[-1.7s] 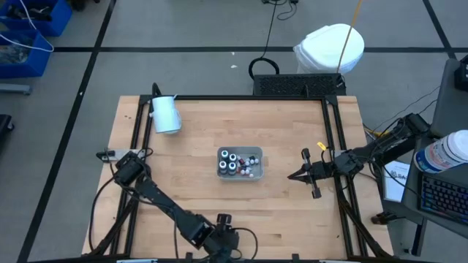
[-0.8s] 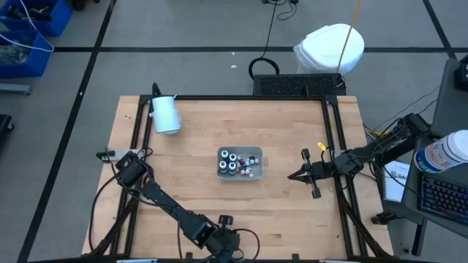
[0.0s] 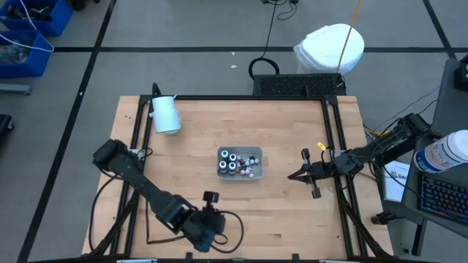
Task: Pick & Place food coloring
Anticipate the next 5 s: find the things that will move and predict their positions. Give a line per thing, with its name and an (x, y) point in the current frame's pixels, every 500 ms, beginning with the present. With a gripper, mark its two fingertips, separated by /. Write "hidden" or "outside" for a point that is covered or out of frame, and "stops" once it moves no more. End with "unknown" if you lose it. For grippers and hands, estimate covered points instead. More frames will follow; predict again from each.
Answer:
robot's left gripper: (225, 219)/(224, 223) (212, 213)/(211, 216) (205, 194)/(205, 197) (240, 185)/(240, 188) (256, 157)/(256, 160) (253, 151)/(254, 154) (249, 153)/(250, 155) (250, 153)/(250, 155) (249, 152)/(250, 155) (250, 146)/(253, 156) (210, 141)/(209, 147)

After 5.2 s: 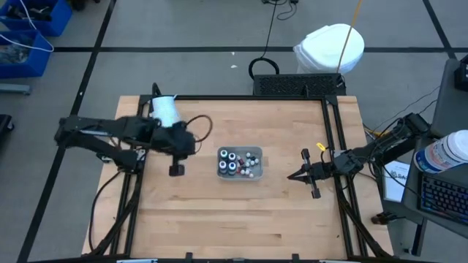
robot's left gripper: (196, 152)/(196, 153) (191, 164)/(191, 164) (188, 161)/(188, 161) (187, 158)/(187, 158) (187, 150)/(187, 150) (186, 149)/(186, 149) (187, 149)/(187, 149) (188, 163)/(188, 163) (185, 161)/(185, 161) stops
robot's right gripper: (288, 177)/(288, 177) (293, 171)/(293, 171) (301, 164)/(301, 164) (302, 164)/(302, 164) (298, 153)/(298, 153) (293, 150)/(293, 150) (293, 149)/(293, 149) (293, 153)/(293, 153) stops

